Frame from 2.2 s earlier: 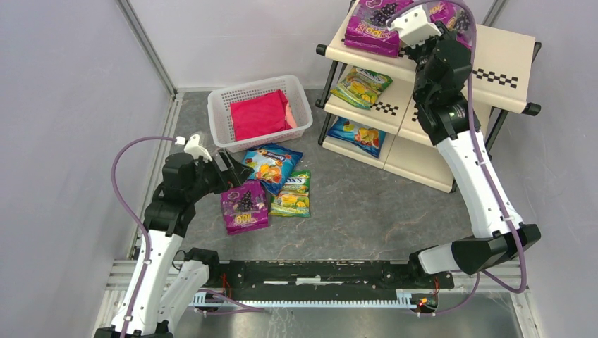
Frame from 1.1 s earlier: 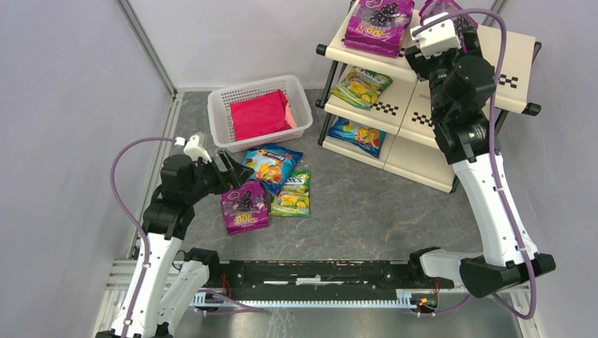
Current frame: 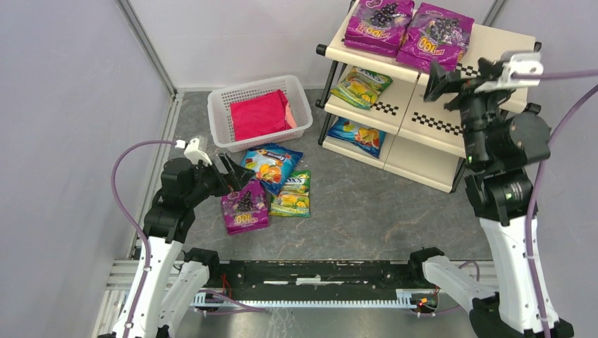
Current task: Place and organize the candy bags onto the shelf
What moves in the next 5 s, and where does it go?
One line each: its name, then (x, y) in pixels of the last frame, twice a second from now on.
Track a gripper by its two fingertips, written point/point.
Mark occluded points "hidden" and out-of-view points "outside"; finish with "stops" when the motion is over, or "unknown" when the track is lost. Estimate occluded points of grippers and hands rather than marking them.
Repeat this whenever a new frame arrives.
purple grape candy bag: (245, 207) (245, 207) (245, 207) (246, 206) (249, 203) (249, 199) (249, 194) (247, 194) (246, 195) (256, 196) (268, 196)
robot's left gripper: (234, 176)/(253, 172) (243, 181)/(262, 174) (218, 191)/(239, 177) (227, 218)/(241, 203) (242, 204)/(242, 204) (239, 200)/(239, 200) (243, 193)/(243, 193) (241, 192)/(241, 192) (239, 193)/(239, 193) (226, 195)/(242, 183) (194, 180)/(217, 166)
robot's right gripper: (433, 60)/(477, 57) (336, 165)/(353, 146) (302, 205)/(316, 187) (308, 206)/(321, 186) (307, 210)/(321, 190) (270, 230)/(276, 202) (251, 234)/(256, 205) (248, 216)/(254, 193) (244, 209)/(247, 199) (249, 218)/(252, 209) (279, 209)/(281, 202)

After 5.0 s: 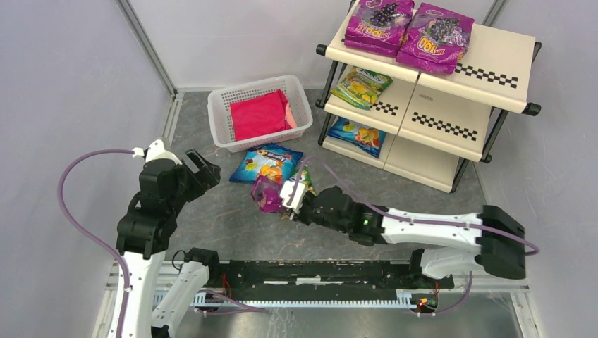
purple grape candy bag: (269, 196) (336, 127) (411, 53) (481, 11) (514, 16) (509, 26) (504, 36) (501, 52) (496, 60) (499, 61) (501, 61)
robot's left gripper: (195, 181)/(217, 167) (207, 188)/(229, 176) (223, 197)/(241, 185) (228, 206)/(244, 193) (229, 210)/(246, 196) (231, 207)/(248, 193) (233, 204)/(251, 192) (232, 198)/(252, 190) stops
robot's right gripper: (280, 207)/(283, 199) (315, 130)/(321, 123) (366, 22)/(375, 18) (498, 8)/(506, 12) (521, 25)/(525, 30) (503, 28)/(504, 33) (484, 30)/(492, 48) (465, 56)/(483, 73) (453, 78)/(475, 89) (477, 80)/(500, 93) (506, 75)/(540, 95)

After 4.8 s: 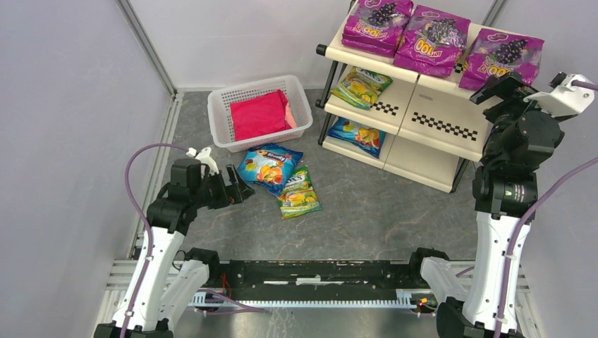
purple grape candy bag: (502, 61) (500, 62) (491, 54) stops
green and yellow candy bag: (298, 193) (298, 193) (298, 193) (298, 193) (298, 193) (298, 193) (298, 193) (299, 192) (295, 193) (283, 201) (280, 206)
robot's left gripper: (232, 196)/(253, 191) (234, 197)/(254, 192) (234, 197)/(254, 192) (234, 197)/(255, 192) (235, 197)/(256, 192) (245, 207)/(263, 198) (266, 218)/(279, 206) (284, 211)/(291, 205) (289, 207)/(289, 207) (283, 213)/(283, 213) (283, 213)/(283, 213)
robot's right gripper: (495, 76)/(530, 97) (504, 69)/(531, 82) (495, 60)/(518, 66) (494, 32)/(542, 38) (332, 88)/(350, 62) (295, 192)/(313, 175) (310, 200)/(327, 181) (315, 204)/(331, 184) (314, 205)/(330, 184) (290, 232)/(294, 203) (282, 238)/(285, 210)

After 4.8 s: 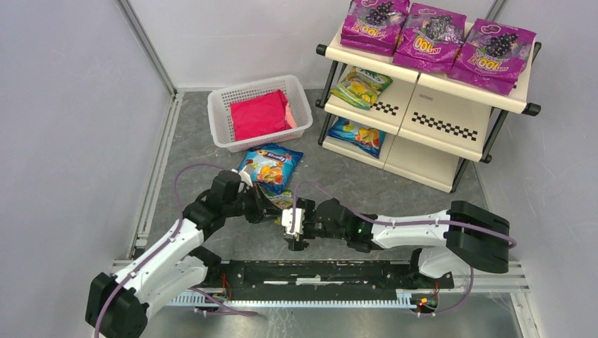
green and yellow candy bag: (281, 205) (278, 206) (277, 206) (286, 199) (339, 150) (389, 111) (404, 102) stops
robot's left gripper: (283, 213)/(283, 213) (280, 213)/(280, 213) (277, 211)/(278, 211) (251, 193)/(268, 188) (232, 192)/(253, 188) (230, 191)/(251, 188) (233, 191)/(254, 189) (239, 193)/(260, 193) stops
robot's right gripper: (285, 238)/(287, 209) (278, 232)/(284, 207) (276, 217)/(279, 210) (290, 213)/(292, 209) (345, 166)/(348, 162) (388, 111)/(390, 107) (401, 104)/(404, 99) (391, 117)/(402, 102) (394, 117)/(397, 113) (387, 117)/(402, 96) (341, 144)/(363, 122)

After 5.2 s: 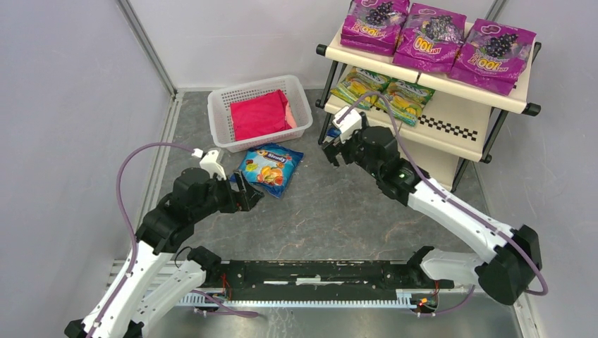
blue candy bag: (268, 167) (268, 167) (268, 167) (268, 167) (268, 168) (275, 182) (279, 190) (281, 192) (283, 194) stops
robot's left gripper: (242, 194)/(263, 193) (249, 205)/(269, 197) (238, 201)/(251, 182) (228, 208)/(234, 186) (232, 205)/(235, 182) (251, 207)/(254, 187) (260, 210)/(261, 202) (262, 203)/(262, 203) (263, 200)/(263, 200) (263, 194)/(263, 194) (256, 195)/(262, 180)
robot's right gripper: (323, 149)/(345, 130) (296, 184)/(312, 167) (287, 203)/(300, 182) (269, 205)/(277, 183) (278, 189)/(278, 187) (291, 201)/(291, 201) (298, 208)/(298, 208) (291, 221)/(299, 200) (273, 209)/(281, 183) (275, 206)/(284, 184) (285, 200)/(289, 194)

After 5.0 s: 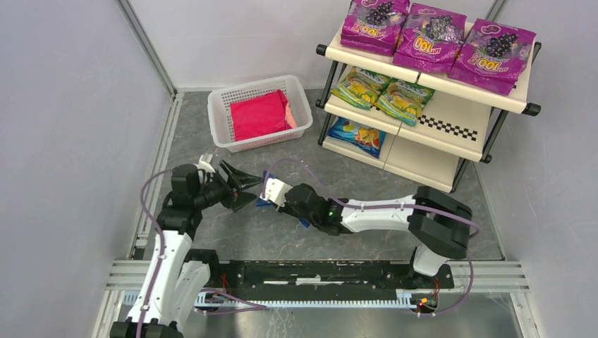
blue candy bag: (283, 198) (331, 187) (391, 172) (405, 163) (404, 162) (401, 171) (385, 188) (392, 190) (392, 190) (395, 183) (399, 184)
robot's left gripper: (256, 194)/(261, 179) (221, 178)/(239, 168) (221, 184)/(241, 178) stops
robot's right gripper: (286, 200)/(289, 194) (332, 190)/(335, 183) (389, 174)/(392, 167) (404, 165)/(406, 159) (402, 168)/(413, 146) (399, 182)/(411, 161) (380, 195)/(393, 173) (377, 196)/(394, 178) (379, 204)/(393, 184) (386, 196)/(391, 188) (396, 186)/(400, 180)

